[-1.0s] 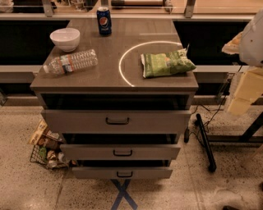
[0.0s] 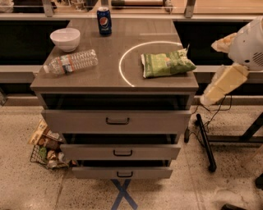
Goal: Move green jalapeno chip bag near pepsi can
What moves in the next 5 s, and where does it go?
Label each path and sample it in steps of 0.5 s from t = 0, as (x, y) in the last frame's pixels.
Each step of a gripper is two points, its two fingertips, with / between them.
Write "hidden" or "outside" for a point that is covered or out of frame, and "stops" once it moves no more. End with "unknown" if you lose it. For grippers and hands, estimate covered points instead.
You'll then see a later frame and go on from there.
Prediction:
green jalapeno chip bag: (167, 64) (167, 64) (167, 64) (167, 64) (167, 64) (167, 64) (167, 64) (163, 60) (153, 56) (140, 53) (130, 50)
robot gripper with yellow fingers: (204, 101)/(213, 46) (193, 85)/(215, 42) (183, 73)/(213, 42) (180, 72)/(211, 46) (176, 73)/(208, 48) (172, 73)/(203, 51) (169, 71)/(196, 53) (174, 65)/(182, 58) (168, 59)/(170, 56) (155, 54)/(157, 51) (145, 48)/(148, 45)

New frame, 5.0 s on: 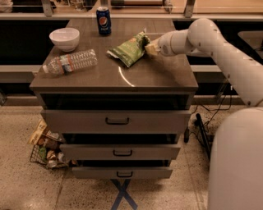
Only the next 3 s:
green jalapeno chip bag: (130, 50) (125, 42) (120, 38) (116, 37) stops
robot gripper with yellow fingers: (145, 48)/(148, 45) (140, 40)/(142, 37) (134, 35)/(136, 32) (128, 34)/(134, 29) (122, 36)/(137, 27) (128, 34)/(151, 21) (147, 29)/(172, 16)

